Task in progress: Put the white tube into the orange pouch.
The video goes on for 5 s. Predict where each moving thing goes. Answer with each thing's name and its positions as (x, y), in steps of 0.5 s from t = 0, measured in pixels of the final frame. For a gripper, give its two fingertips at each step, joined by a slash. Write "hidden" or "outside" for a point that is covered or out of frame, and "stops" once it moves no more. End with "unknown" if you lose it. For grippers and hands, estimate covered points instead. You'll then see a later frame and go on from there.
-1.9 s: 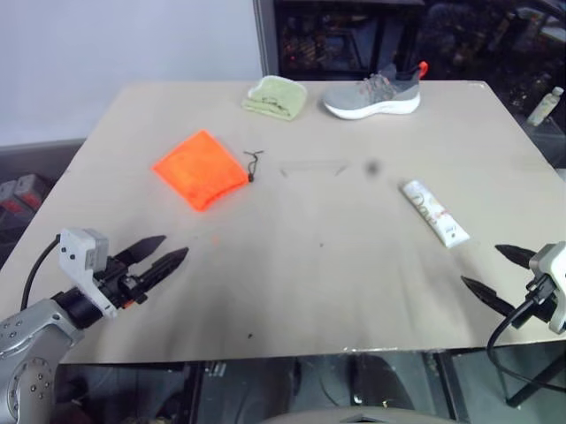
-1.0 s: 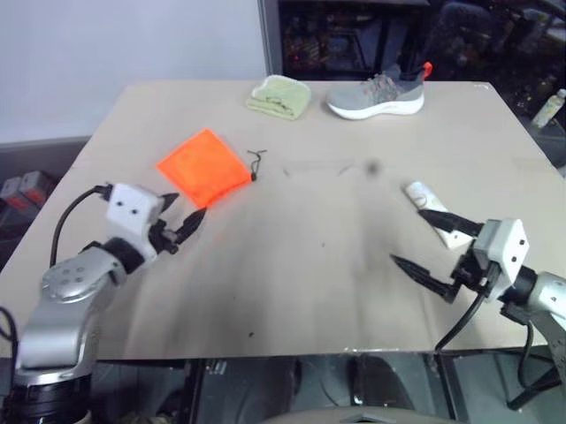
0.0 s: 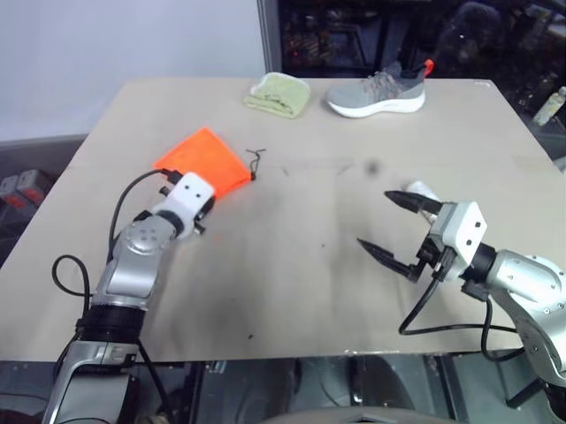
orange drawstring pouch: (204, 170) (204, 170) (204, 168) (203, 166) (204, 166) (225, 183) (234, 195) (235, 202) (232, 205) (232, 201) (235, 198)
left gripper: (199, 186)/(217, 198) (196, 194)/(218, 206) (199, 192)/(215, 201) (201, 190)/(212, 197) (203, 188)/(209, 192) (227, 185)/(230, 188) (239, 190)/(240, 193) (226, 196)/(240, 207) (231, 198)/(241, 208) (242, 191)/(245, 195) (249, 184)/(251, 187)
right gripper: (384, 193)/(356, 238) (386, 193)/(357, 238) (385, 194)/(357, 238) (385, 194)/(356, 239) (385, 196)/(356, 239) (389, 207)/(362, 244) (405, 213)/(375, 241) (410, 214)/(377, 237) (373, 214)/(346, 252) (405, 198)/(374, 229) (432, 204)/(409, 222)

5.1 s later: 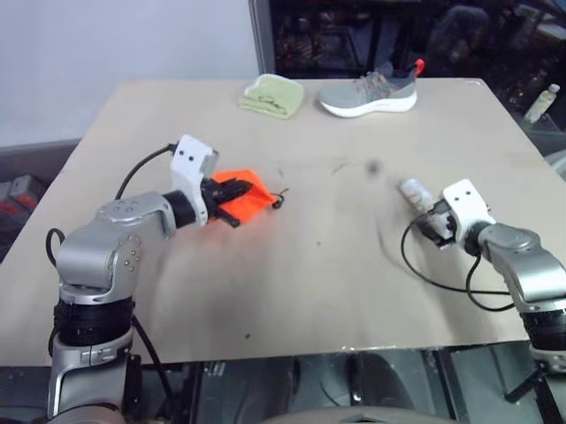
orange drawstring pouch: (235, 197) (235, 197) (236, 196) (233, 198) (231, 207) (229, 216) (222, 225) (220, 227) (218, 229) (230, 217) (260, 184)
white tube: (430, 212) (430, 212) (426, 208) (284, 215) hidden hidden hidden hidden (238, 236) (246, 223) (268, 191)
left gripper: (250, 183)/(252, 185) (249, 184)/(251, 186) (254, 182)/(256, 185) (250, 184)/(252, 186) (258, 193)/(259, 196) (267, 203)/(269, 206) (269, 210)/(271, 214) (258, 211)/(259, 214) (246, 212)/(248, 214) (246, 198)/(247, 201) (254, 164)/(256, 168)
right gripper: (436, 206)/(416, 222) (435, 213)/(425, 222) (436, 216)/(431, 223) (322, 220)/(314, 231) (302, 217)/(297, 227) (281, 213)/(278, 221) (267, 209)/(265, 219) (277, 200)/(274, 218) (288, 192)/(283, 217) (279, 178)/(271, 201) (280, 146)/(275, 157)

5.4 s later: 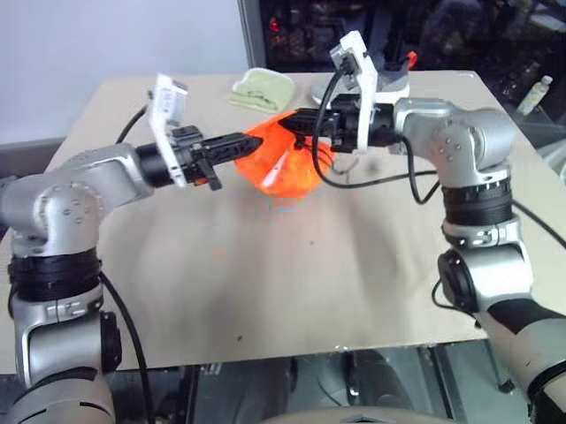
orange drawstring pouch: (285, 158) (293, 158) (289, 160) (286, 161) (283, 160) (290, 175) (309, 207) (315, 220) (318, 223) stops
white tube: (285, 165) (289, 166) (286, 168) (284, 170) (282, 170) (288, 183) (304, 212) (311, 223) (314, 226) stops
left gripper: (261, 138)/(263, 141) (270, 132)/(272, 136) (269, 127)/(271, 131) (268, 121)/(270, 125) (267, 119)/(269, 123) (274, 135)/(277, 144) (301, 173)/(308, 191) (327, 180)/(334, 201) (340, 181)/(345, 204) (342, 184)/(348, 204) (341, 188)/(343, 201)
right gripper: (280, 120)/(279, 123) (304, 138)/(297, 146) (310, 159)/(296, 173) (317, 179)/(295, 201) (306, 182)/(289, 198) (308, 185)/(301, 191) (332, 175)/(331, 180) (337, 186)/(337, 190) (338, 189)/(338, 193) (339, 189)/(339, 194) (342, 191)/(342, 195)

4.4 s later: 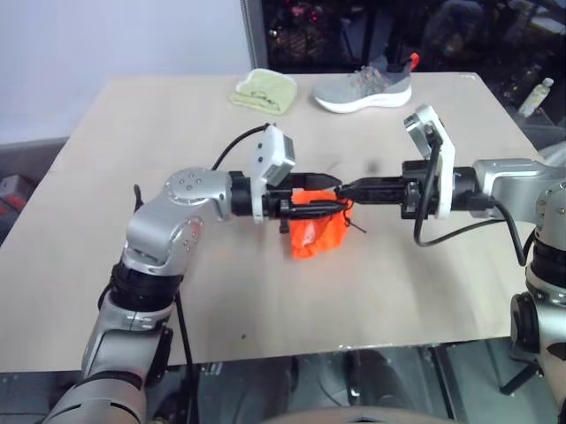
orange drawstring pouch: (318, 223) (319, 225) (318, 225) (322, 213) (335, 201) (344, 197) (345, 198) stops
left gripper: (342, 183)/(348, 205) (342, 187)/(344, 202) (338, 193)/(339, 204) (320, 218)/(321, 228) (325, 199)/(332, 221) (353, 166)/(366, 199) (376, 165)/(390, 196) (381, 166)/(391, 188) (379, 176)/(382, 188) (374, 176)/(380, 197) (372, 166)/(391, 201)
right gripper: (338, 189)/(338, 193) (342, 190)/(342, 195) (347, 196)/(347, 200) (358, 158)/(358, 162) (375, 117)/(375, 121) (387, 105)/(386, 108) (385, 106)/(384, 110) (382, 109)/(381, 113) stops

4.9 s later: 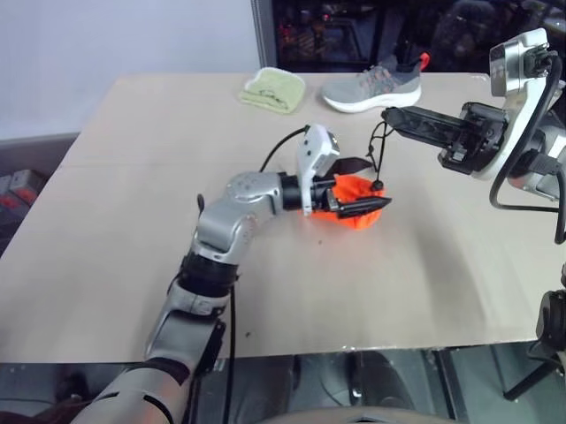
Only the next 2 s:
orange drawstring pouch: (347, 201) (348, 202) (350, 202) (348, 213) (347, 225)
left gripper: (373, 164)/(392, 200) (368, 174)/(390, 208) (363, 184)/(388, 216) (349, 183)/(367, 211) (293, 196)/(310, 225)
right gripper: (382, 112)/(381, 116) (385, 105)/(384, 108) (388, 98)/(388, 101) (405, 144)/(405, 147) (457, 226)/(442, 246)

